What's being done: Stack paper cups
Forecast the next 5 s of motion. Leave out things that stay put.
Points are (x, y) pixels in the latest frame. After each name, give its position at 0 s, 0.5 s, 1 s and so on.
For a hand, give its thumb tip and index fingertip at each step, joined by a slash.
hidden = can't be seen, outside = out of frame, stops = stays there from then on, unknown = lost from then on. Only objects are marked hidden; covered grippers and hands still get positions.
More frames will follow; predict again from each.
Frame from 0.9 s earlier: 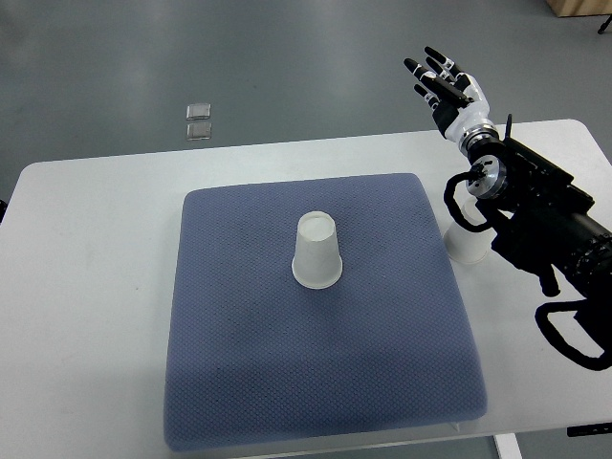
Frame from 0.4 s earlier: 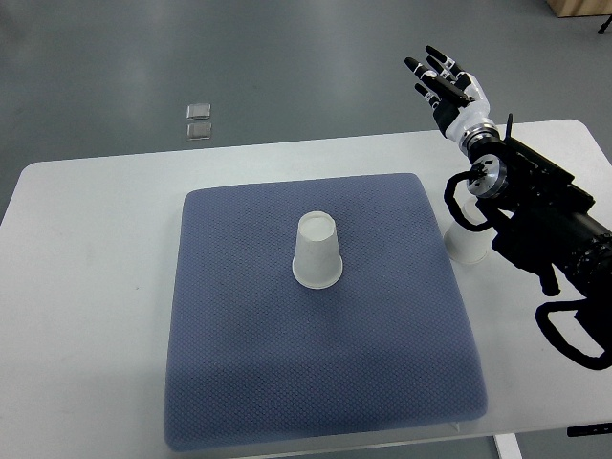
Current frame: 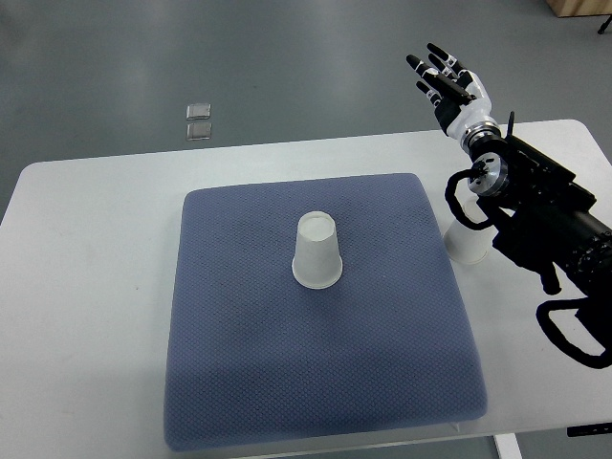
white paper cup: (471, 231) (471, 231) (471, 231) (471, 231) (471, 231) (471, 231) (471, 231) (470, 231) (470, 229) (457, 189) (394, 163)
right robot hand: (407, 57)/(428, 45) (397, 44)/(417, 30) (418, 81)/(419, 46) (454, 149)/(431, 109) (478, 208)/(442, 181) (487, 233)/(451, 209) (486, 244)/(452, 220) (478, 242)/(449, 221) (469, 236)/(447, 221) (459, 197)/(437, 180) (399, 168)/(371, 156)

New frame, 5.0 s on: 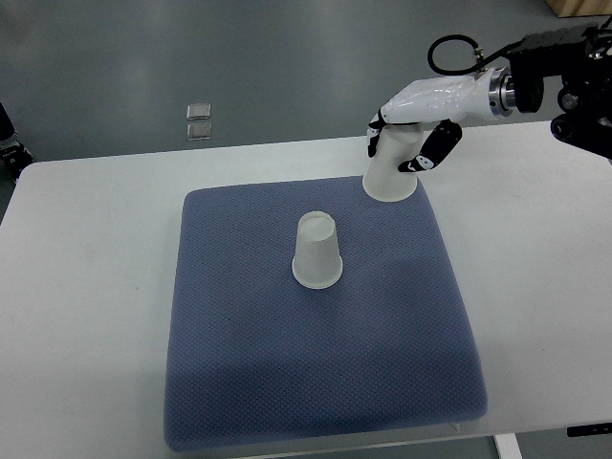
white paper cup: (394, 163) (335, 185) (313, 199) (317, 207) (320, 215) (321, 223) (319, 232) (317, 242) stops
right robot hand: (399, 168)/(371, 156) (342, 191)/(310, 180) (320, 205)/(289, 196) (326, 214)/(293, 202) (331, 222)/(298, 209) (336, 223)/(301, 208) (341, 213)/(302, 195) (346, 202)/(303, 182) (309, 174)/(277, 140) (310, 95)/(304, 52) (387, 39)/(401, 8)

